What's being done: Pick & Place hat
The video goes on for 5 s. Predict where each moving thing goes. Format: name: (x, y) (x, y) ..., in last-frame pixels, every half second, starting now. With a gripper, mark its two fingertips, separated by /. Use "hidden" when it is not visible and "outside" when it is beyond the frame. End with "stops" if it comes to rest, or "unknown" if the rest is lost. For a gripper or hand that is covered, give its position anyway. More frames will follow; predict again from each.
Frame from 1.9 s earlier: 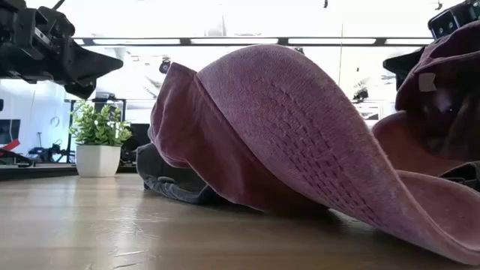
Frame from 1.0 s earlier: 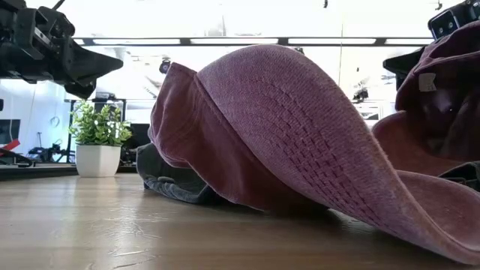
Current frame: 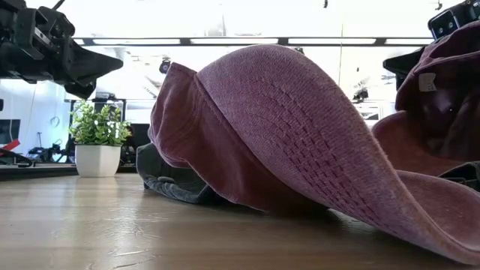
robot's left gripper: (118, 72)/(118, 72) (118, 73)/(118, 72) (118, 72)/(118, 72) (118, 72)/(118, 72) (118, 72)/(118, 72) (119, 69)/(119, 69) (116, 24)/(116, 24) (113, 10)/(113, 10) (113, 11)/(113, 11) (116, 16)/(116, 16) (116, 16)/(116, 16)
robot's right gripper: (386, 65)/(386, 65) (386, 65)/(386, 65) (386, 65)/(386, 65) (386, 65)/(386, 65) (386, 65)/(386, 65) (384, 65)/(384, 65) (382, 14)/(382, 14) outside (370, 14)/(368, 29) (432, 13)/(437, 32) outside

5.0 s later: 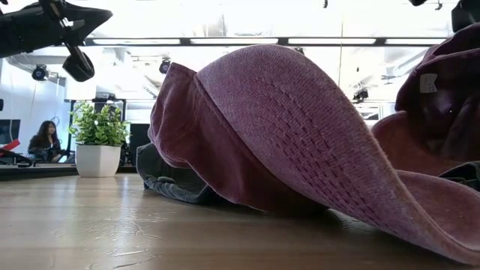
maroon baseball cap: (444, 106) (444, 111) (443, 114) (443, 115) (426, 75) (426, 72) (415, 82) (400, 93) (390, 100) (385, 105) (383, 110)
robot's left gripper: (116, 16)/(116, 16) (116, 16)/(116, 16) (115, 13)/(115, 13) (115, 13)/(115, 13) (115, 13)/(115, 13) (116, 16)/(116, 16) (123, 26)/(123, 26) (125, 28)/(125, 28) (121, 20)/(121, 20) (138, 33)/(138, 33) (155, 36)/(155, 36)
robot's right gripper: outside outside outside outside outside (438, 4)/(438, 4) (412, 16)/(412, 17) (350, 62)/(352, 66) outside/(295, 14) (394, 64)/(397, 77) (371, 116)/(377, 132)

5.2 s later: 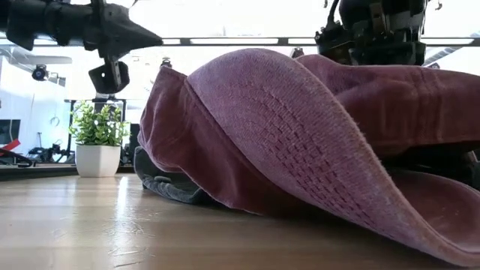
maroon baseball cap: (384, 113) (360, 60) (329, 47) (297, 34) (276, 19) (247, 20) (224, 29) (251, 36) (342, 98) (385, 139) (370, 139)
maroon baseball cap: (291, 151) (286, 152) (286, 152) (286, 152) (286, 152) (286, 152) (286, 152) (286, 152) (293, 143) (289, 142) (273, 151)
robot's left gripper: (161, 37)/(161, 37) (174, 17)/(174, 17) outside (261, 19)/(261, 19) outside outside outside (275, 3)/(275, 3) (323, 21)/(323, 21) (261, 92)/(261, 92) outside
robot's right gripper: (374, 123)/(375, 127) (354, 38)/(354, 38) (330, 13)/(330, 13) outside outside outside (247, 2)/(252, 14) outside outside (389, 14)/(392, 58) (369, 128)/(378, 155)

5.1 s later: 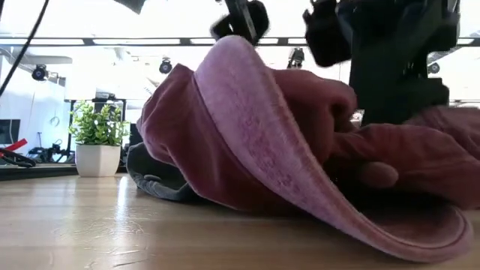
maroon baseball cap: (367, 139) (355, 151) (333, 148) (318, 146) (315, 151) (281, 165) (271, 164) (277, 162) (276, 161) (272, 161) (266, 157)
maroon baseball cap: (270, 152) (256, 162) (231, 161) (213, 160) (210, 162) (186, 160) (169, 164) (168, 162) (163, 161) (158, 160) (152, 158)
dark grey baseball cap: (185, 170) (183, 170) (172, 169) (163, 169) (162, 169) (145, 168) (130, 169) (121, 169) (115, 169) (109, 169) (98, 169)
robot's left gripper: outside outside (237, 208)/(237, 208) outside (283, 114)/(283, 114) (226, 163)/(226, 163) (199, 179)/(199, 179) (238, 121)/(238, 121) (214, 145)/(214, 145) (204, 153)/(204, 153) (210, 147)/(210, 147)
robot's right gripper: (363, 105)/(373, 134) (422, 141)/(423, 160) (453, 206)/(453, 213) outside (403, 106)/(404, 126) (333, 195)/(342, 199) (359, 190)/(367, 195) (352, 39)/(339, 62) (318, 148)/(296, 147) (272, 193)/(270, 159) (253, 178)/(256, 164)

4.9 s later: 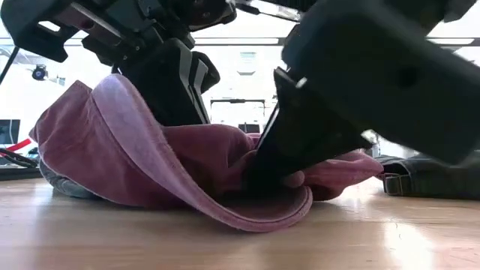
maroon baseball cap: (269, 161) (267, 130) (306, 58) (321, 39) (296, 56) (307, 63) (310, 86) (317, 87) (313, 110) (311, 128) (313, 134)
maroon baseball cap: (153, 159) (142, 163) (118, 191) (109, 189) stops
dark grey baseball cap: (103, 169) (88, 168) (114, 162) (124, 160) stops
robot's left gripper: (209, 147)/(209, 147) (222, 80)/(222, 80) outside outside outside (211, 15)/(211, 15) (215, 28)/(215, 28) (215, 28)/(215, 28) (215, 29)/(216, 29) (215, 29)/(215, 29) (213, 39)/(213, 39)
robot's right gripper: (255, 179)/(259, 161) (259, 114)/(259, 113) outside outside (286, 12)/(286, 12) (289, 21)/(289, 21) (295, 38)/(295, 38) (304, 37)/(304, 37) (299, 53)/(299, 53) (287, 86)/(287, 86) (296, 109)/(295, 111)

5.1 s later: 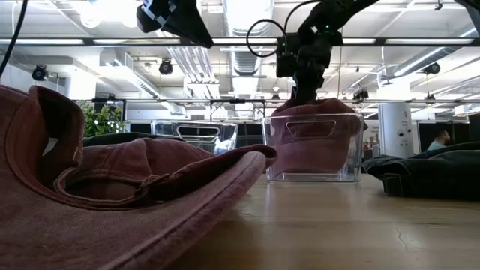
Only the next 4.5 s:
maroon baseball cap: (313, 135) (313, 135) (313, 135) (310, 135) (303, 136) (289, 139) (282, 143) stops
clear plastic bin: (313, 148) (313, 148) (313, 148) (313, 148) (310, 148) (295, 148) (287, 148) stops
robot's left gripper: (212, 42)/(212, 42) (230, 25)/(230, 25) (253, 54)/(253, 54) (264, 109)/(264, 109) (267, 119)/(267, 119) (266, 120)/(266, 120) (267, 119)/(267, 119) (266, 103)/(266, 103) (268, 109)/(268, 109) (277, 108)/(277, 108)
robot's right gripper: (296, 109)/(296, 113) (297, 86)/(296, 96) (346, 75)/(351, 84) (359, 112)/(365, 119) (323, 121)/(329, 126) (301, 128)/(302, 131) (296, 139)/(296, 141) (295, 152)/(295, 153) (295, 148)/(295, 150) (289, 133)/(289, 135)

